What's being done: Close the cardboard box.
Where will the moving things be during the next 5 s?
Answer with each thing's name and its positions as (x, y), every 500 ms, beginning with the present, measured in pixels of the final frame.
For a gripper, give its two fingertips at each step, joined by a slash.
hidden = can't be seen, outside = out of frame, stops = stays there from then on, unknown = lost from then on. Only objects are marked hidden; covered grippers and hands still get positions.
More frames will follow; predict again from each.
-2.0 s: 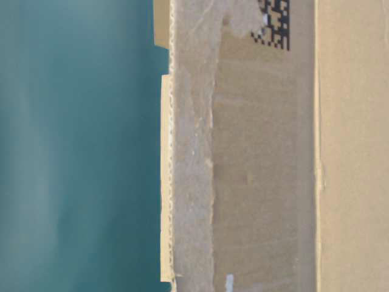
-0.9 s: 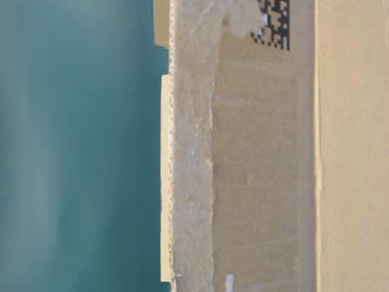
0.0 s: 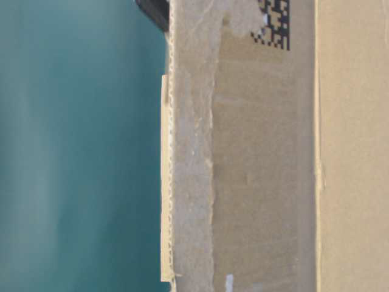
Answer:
cardboard box: (277, 146) (277, 146) (277, 146) (277, 146) (278, 146) (278, 146) (278, 146) (278, 146) (278, 146) (277, 147) (287, 149)
left gripper: outside (205, 234)/(210, 237) (221, 224)/(226, 226) (237, 213)/(241, 215) (240, 186)/(245, 188) (240, 154)/(246, 157) (239, 140)/(246, 143) stops
right gripper: (175, 38)/(181, 34) (220, 97)/(225, 94) (233, 96)/(237, 92) (245, 95)/(250, 91) (248, 94)/(253, 91) (248, 94)/(253, 91) (199, 83)/(205, 79) (111, 62)/(120, 58) outside outside outside

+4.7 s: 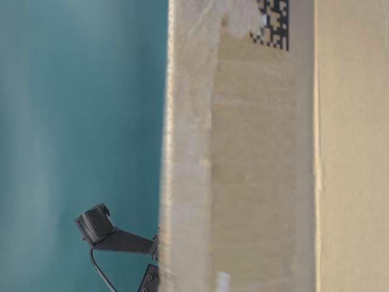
cardboard box: (277, 147) (294, 150) (302, 151) (298, 152) (294, 153) (294, 153) (292, 154) (289, 155) (283, 155) (300, 152) (317, 149)
left gripper: (239, 140)/(246, 143) (239, 140)/(246, 143) (239, 140)/(246, 143) (198, 138)/(205, 141) (147, 149)/(154, 152) (174, 161)/(179, 164) (188, 164)/(192, 167) (179, 160)/(183, 164) (186, 169)/(191, 176) (216, 189)/(222, 194) (247, 209)/(254, 213)
right gripper: outside (253, 43)/(263, 40) (266, 52)/(276, 48) (275, 61)/(284, 56) (274, 64)/(284, 59) (274, 64)/(284, 59) (273, 65)/(283, 60) (271, 67)/(281, 62) (270, 68)/(280, 63) (265, 71)/(275, 66) (261, 75)/(271, 70)

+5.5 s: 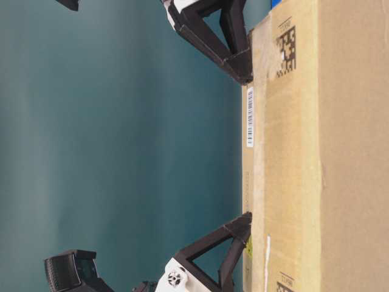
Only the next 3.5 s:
left gripper: (248, 212)/(253, 216) (245, 210)/(252, 214) (227, 226)/(237, 232) (229, 258)/(241, 264) (254, 271)/(264, 275) (256, 270)/(266, 274) (258, 269)/(268, 273) (259, 268)/(269, 272)
right gripper: (244, 85)/(252, 81) (249, 79)/(257, 75) (255, 75)/(264, 71) (256, 77)/(266, 72) stops

